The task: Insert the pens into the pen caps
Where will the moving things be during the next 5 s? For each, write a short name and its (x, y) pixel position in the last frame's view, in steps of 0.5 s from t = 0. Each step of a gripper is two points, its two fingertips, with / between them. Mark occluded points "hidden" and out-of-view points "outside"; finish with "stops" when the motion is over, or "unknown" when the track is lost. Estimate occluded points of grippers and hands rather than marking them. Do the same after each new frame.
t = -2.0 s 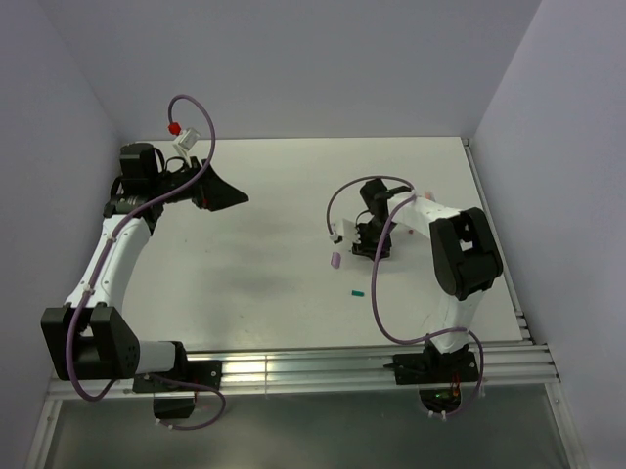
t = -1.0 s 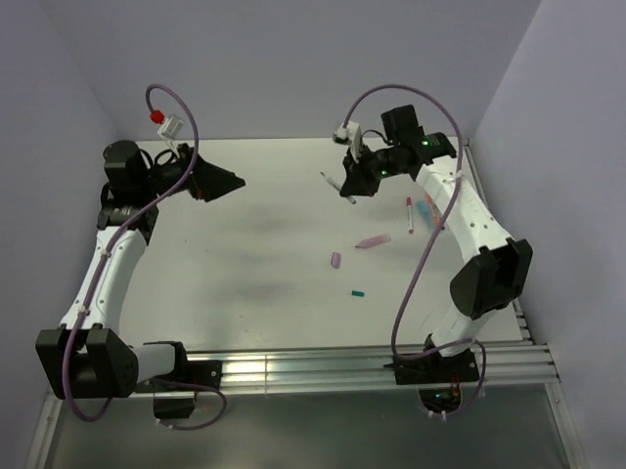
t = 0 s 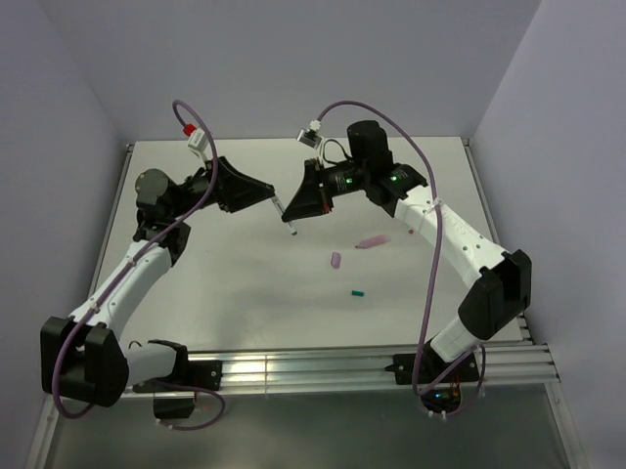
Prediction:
white pen with teal tip: (284, 215) (281, 216) (281, 215) (300, 207) (350, 190) (407, 178) (426, 165) (436, 158) (434, 161) (433, 155) (409, 143)
robot's left gripper: (272, 187)/(273, 190) (277, 193)/(277, 193) (277, 189)/(277, 189) (278, 189)/(277, 190) (225, 134)/(238, 146) (327, 260)/(330, 277) (350, 279)/(352, 292) (358, 282)/(358, 294) (358, 289)/(358, 302) (357, 295)/(357, 295) (339, 216)/(339, 216)
robot's right gripper: (282, 217)/(282, 217) (276, 219)/(276, 218) (275, 224)/(275, 221) (273, 224)/(273, 224) (321, 196)/(322, 196) (402, 188)/(403, 187) (426, 172)/(429, 172) (426, 169)/(428, 169) (425, 172)/(428, 171) (423, 172)/(426, 172) (422, 143)/(424, 142)

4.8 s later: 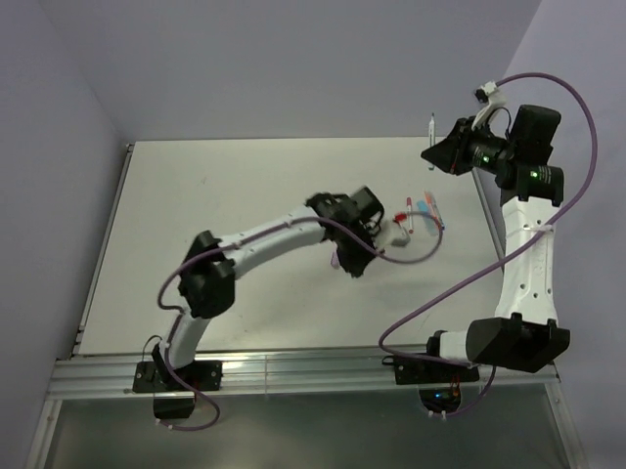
white pen with teal tip: (431, 142) (362, 147) (291, 162) (265, 161) (260, 165) (264, 161) (264, 161) (266, 161) (265, 152) (263, 151) (263, 159)
teal pen cap: hidden (262, 128) (222, 104) (237, 118) (248, 125) (248, 127) (248, 126) (251, 129) (253, 123) (252, 123) (248, 131)
robot's left gripper: (359, 273)/(359, 273) (261, 128)/(261, 128) (221, 98)/(221, 98) (238, 116)/(238, 116) (248, 122)/(248, 122) (249, 125)/(249, 125) (247, 123)/(247, 123) (248, 125)/(248, 125) (256, 125)/(256, 125) (253, 122)/(253, 122) (249, 133)/(249, 133)
robot's right gripper: (423, 153)/(426, 152) (357, 159)/(359, 157) (280, 173)/(282, 171) (262, 175)/(264, 173) (258, 179)/(261, 177) (263, 175)/(265, 173) (263, 176)/(265, 174) (263, 176)/(266, 173) (264, 168)/(267, 167) (257, 165)/(259, 163) (259, 175)/(260, 172)

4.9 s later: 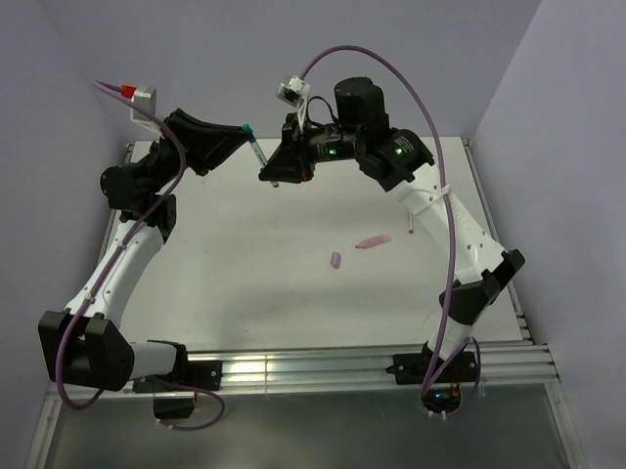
white pen with teal tip: (263, 160) (260, 148) (263, 151) (263, 171) (261, 183) (259, 186) (258, 189) (260, 189) (263, 187) (267, 188) (269, 193)
teal pen cap: (248, 133) (248, 120) (251, 125) (251, 146) (247, 158) (246, 162) (244, 165) (246, 165) (250, 164) (253, 165) (255, 171)
robot's left gripper: (250, 132)/(250, 132) (257, 140)/(256, 149) (238, 136)/(238, 149) (220, 124)/(221, 143) (244, 132)/(242, 147) (254, 145)/(252, 154) (251, 151)/(251, 152) (251, 149)/(250, 150) (259, 150)/(259, 151) stops
robot's right gripper: (259, 174)/(260, 171) (255, 158)/(255, 156) (258, 159)/(258, 157) (262, 191)/(262, 189) (254, 203)/(255, 201) (254, 205)/(254, 202) (254, 205)/(254, 203) (252, 203)/(253, 201) (261, 200)/(262, 199) stops

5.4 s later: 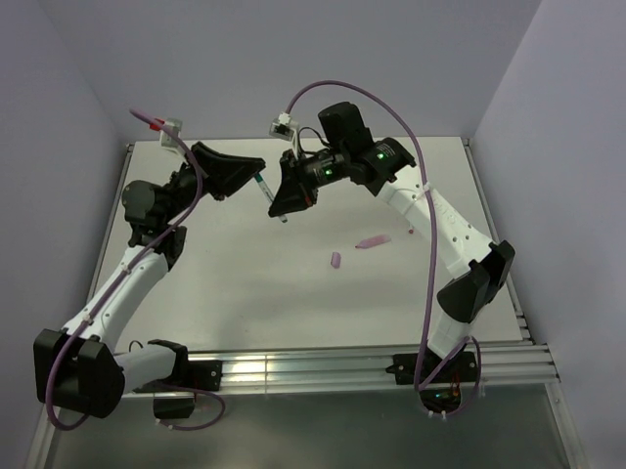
white pen with teal tip: (270, 196) (276, 202) (277, 202) (276, 206) (278, 204) (283, 191) (296, 183) (348, 183) (374, 195) (401, 207) (411, 211)
teal pen cap: (256, 175) (259, 183) (259, 183) (259, 185) (263, 183) (271, 169) (288, 160) (334, 155) hidden hidden hidden
robot's left gripper: (265, 164)/(266, 165) (266, 173)/(267, 174) (266, 173)/(266, 173) (267, 174)/(267, 175) (270, 179)/(270, 179) (277, 172)/(277, 173) (252, 169)/(254, 175) (235, 173)/(250, 180) (234, 174)/(250, 175) stops
robot's right gripper: (268, 210)/(269, 208) (275, 214)/(276, 212) (276, 213)/(277, 211) (273, 218)/(274, 217) (277, 219)/(278, 217) (278, 213)/(279, 211) (295, 196)/(296, 194) (368, 185)/(371, 184) (389, 216)/(392, 216) (401, 220)/(404, 221) (411, 222)/(414, 222)

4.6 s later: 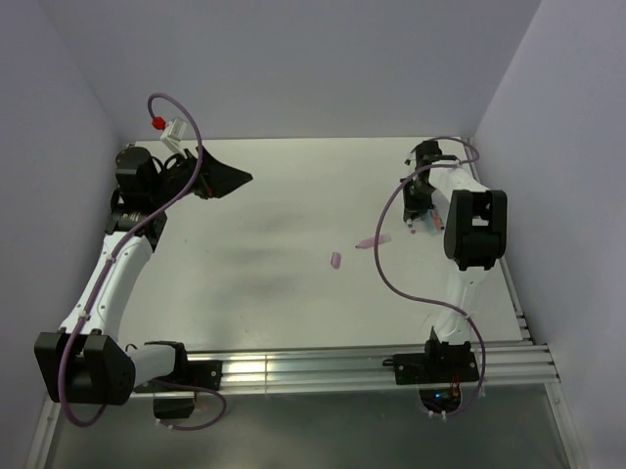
pink highlighter: (374, 241) (374, 241) (374, 241) (374, 241) (374, 241) (374, 241) (374, 241) (374, 241) (374, 241) (364, 232) (334, 205)
robot's left gripper: (235, 175)/(250, 175) (235, 175)/(250, 175) (235, 174)/(250, 174) (236, 175)/(250, 174) (236, 175)/(251, 175) (237, 177)/(251, 177) (240, 181)/(254, 184) (244, 182)/(255, 185) (246, 183)/(256, 185) (242, 178)/(254, 181) (220, 154)/(234, 163)
robot's right gripper: (406, 220)/(409, 220) (411, 222)/(414, 222) (412, 222)/(414, 221) (410, 223)/(414, 222) (410, 224)/(412, 223) (406, 220)/(416, 219) (379, 217)/(386, 203) (372, 246)/(371, 227) (377, 249)/(375, 238) (374, 245)/(374, 239) (339, 194)/(342, 189)

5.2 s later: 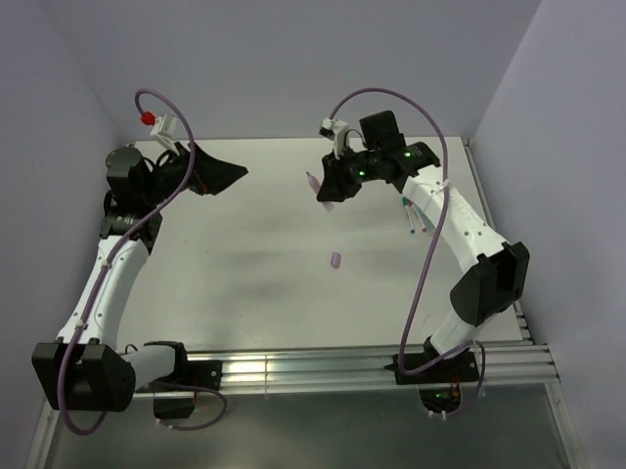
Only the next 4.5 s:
pink highlighter: (320, 191) (298, 191) (275, 191) (269, 192) (264, 194) (266, 198) (268, 201) (299, 196) (338, 190) (392, 177)
robot's left gripper: (229, 166)/(245, 168) (253, 173)/(266, 167) (260, 186)/(272, 179) (269, 188)/(271, 187) (261, 187)/(262, 187) (264, 193)/(264, 194) (268, 198)/(268, 199) (269, 200)/(269, 201) (262, 156)/(273, 159) (298, 242)/(321, 241)
robot's right gripper: (318, 198)/(322, 194) (279, 197)/(284, 194) (272, 197)/(277, 194) (269, 200)/(274, 197) (277, 204)/(291, 190) (289, 234)/(289, 218) (267, 233)/(268, 224) (264, 228)/(264, 227) (311, 214)/(312, 213) (385, 190)/(388, 190)

